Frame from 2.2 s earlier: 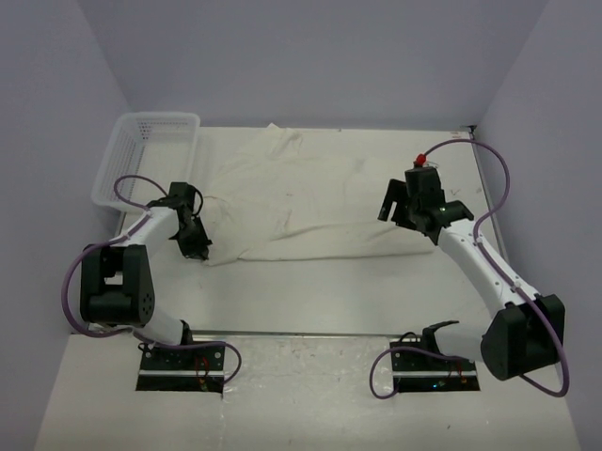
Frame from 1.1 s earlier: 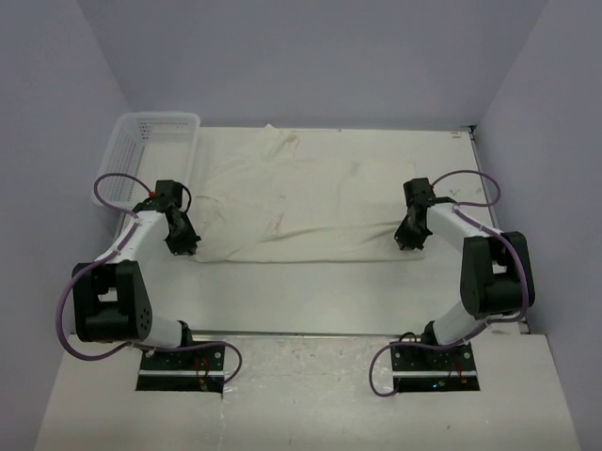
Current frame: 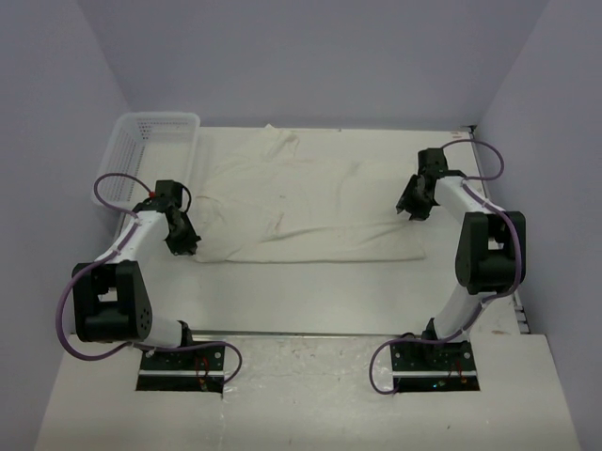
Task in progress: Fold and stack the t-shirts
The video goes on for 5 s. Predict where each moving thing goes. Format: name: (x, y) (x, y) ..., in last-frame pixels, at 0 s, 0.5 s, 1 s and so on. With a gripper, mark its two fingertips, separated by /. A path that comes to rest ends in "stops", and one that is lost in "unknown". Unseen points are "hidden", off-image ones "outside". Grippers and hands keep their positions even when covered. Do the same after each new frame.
robot's left gripper: (194, 252)/(194, 252) (194, 252)/(194, 252) (194, 252)/(194, 252) (194, 252)/(194, 252) (194, 253)/(194, 253) (195, 254)/(195, 254) (196, 247)/(196, 247) (197, 249)/(197, 249) (187, 251)/(202, 243) (204, 198)/(221, 192) (238, 190)/(253, 186)
robot's right gripper: (399, 213)/(409, 217) (399, 216)/(410, 221) (401, 214)/(412, 220) (399, 219)/(409, 224) (407, 216)/(407, 216) (417, 210)/(417, 210) (416, 215)/(416, 215) (417, 209)/(417, 209) stops

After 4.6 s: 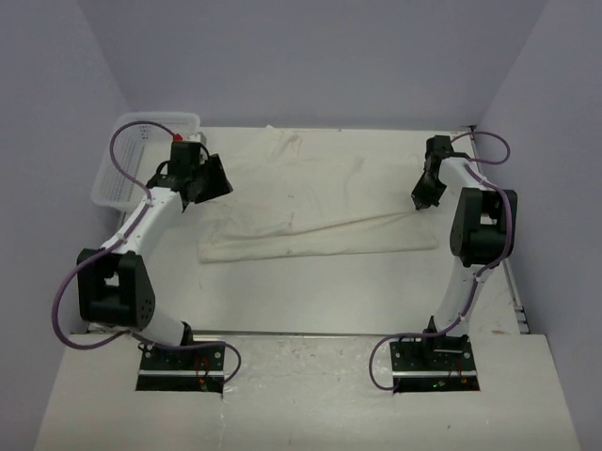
robot's left gripper: (216, 194)/(232, 189) (239, 188)/(254, 184) (237, 198)/(248, 196) (238, 201)/(242, 200) (239, 201)/(239, 201) (239, 194)/(239, 194) (239, 183)/(245, 182) (241, 195)/(245, 195) (237, 199)/(246, 198) (241, 199)/(241, 199) (240, 197)/(240, 197)

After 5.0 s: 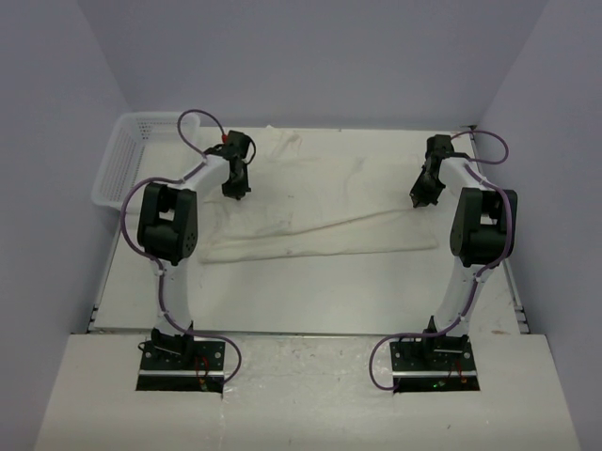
robot's left gripper: (240, 198)/(240, 198) (240, 184)/(240, 184) (239, 179)/(239, 179) (237, 178)/(237, 178) (238, 173)/(238, 173) (227, 190)/(249, 188) (204, 163)/(232, 155) (228, 204)/(228, 204) (268, 219)/(268, 219) (286, 223)/(286, 223) (250, 222)/(250, 222)
robot's right gripper: (416, 206)/(416, 206) (416, 206)/(416, 206) (416, 206)/(416, 206) (416, 207)/(416, 207) (416, 206)/(416, 206) (409, 202)/(417, 206) (359, 157)/(377, 160) (325, 177)/(326, 177) (307, 199)/(307, 199) (343, 201)/(343, 201) (363, 230)/(363, 230)

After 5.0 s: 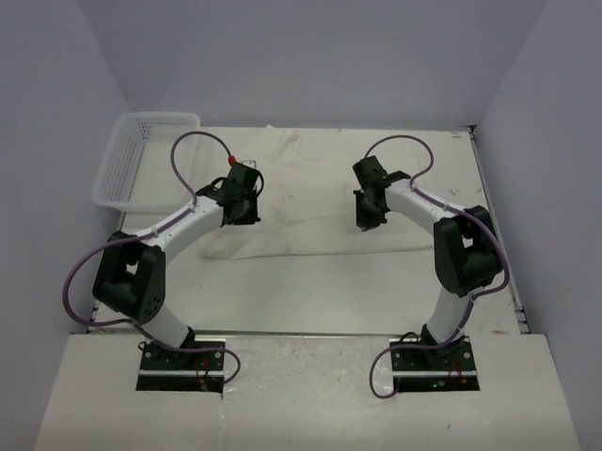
white t-shirt: (309, 200) (309, 200) (309, 202) (306, 211) (301, 226) (297, 240) (294, 248) stops
robot's left gripper: (252, 220)/(252, 220) (241, 238)/(241, 238) (237, 248)/(237, 248) (234, 256)/(234, 256) (228, 271)/(228, 271) (213, 292)/(213, 292) (200, 295)/(200, 295) (206, 254)/(206, 254) (214, 234)/(214, 234) (213, 225)/(213, 225) (213, 223)/(213, 223)
robot's right gripper: (363, 229)/(363, 229) (362, 239)/(362, 239) (361, 243)/(361, 243) (357, 253)/(357, 253) (354, 272)/(354, 272) (351, 288)/(351, 288) (351, 301)/(351, 301) (298, 252)/(303, 251) (260, 240)/(265, 238) (259, 241)/(264, 240) (263, 247)/(269, 246)

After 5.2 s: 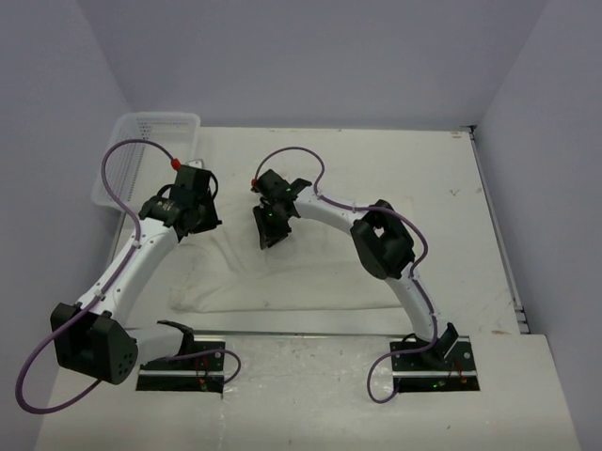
robot's left gripper: (213, 223)/(213, 223) (212, 223)/(212, 223) (214, 228)/(214, 228) (216, 241)/(216, 241) (223, 271)/(223, 271) (222, 271)/(222, 271) (222, 271)/(222, 271) (221, 262)/(221, 262) (226, 228)/(226, 228) (232, 222)/(232, 222) (234, 184)/(249, 180)
robot's right gripper: (263, 248)/(268, 246) (261, 246)/(263, 246) (264, 244)/(265, 244) (268, 241)/(268, 241) (269, 234)/(269, 234) (271, 228)/(271, 228) (279, 235)/(279, 235) (281, 232)/(286, 231) (294, 230)/(294, 230) (334, 222)/(334, 222) (368, 200)/(379, 202)

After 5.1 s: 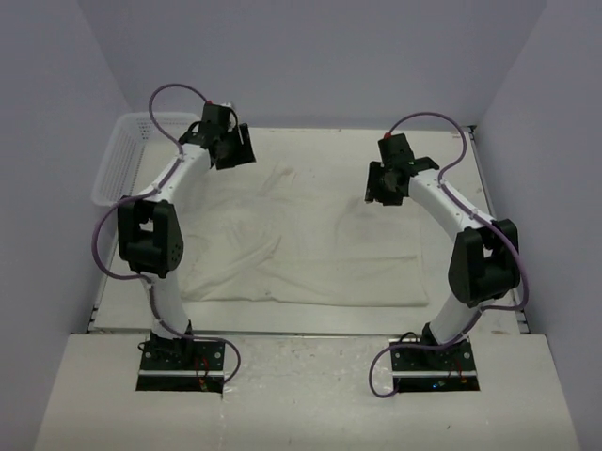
robot's left gripper: (236, 166)/(255, 161) (249, 158)/(266, 159) (250, 151)/(265, 154) (252, 155)/(267, 157) (262, 157)/(266, 158) (263, 157)/(263, 157) (262, 163)/(262, 163) (260, 145)/(260, 145) (259, 138)/(259, 138) (261, 132)/(261, 132) (261, 138)/(261, 138)
robot's right gripper: (368, 201)/(382, 203) (367, 206)/(382, 207) (373, 203)/(387, 205) (376, 201)/(391, 204) (398, 198)/(413, 202) (400, 208)/(415, 213) (409, 198)/(425, 205) (408, 195)/(421, 199) (407, 196)/(419, 200) (408, 201)/(414, 203) (411, 201)/(411, 201)

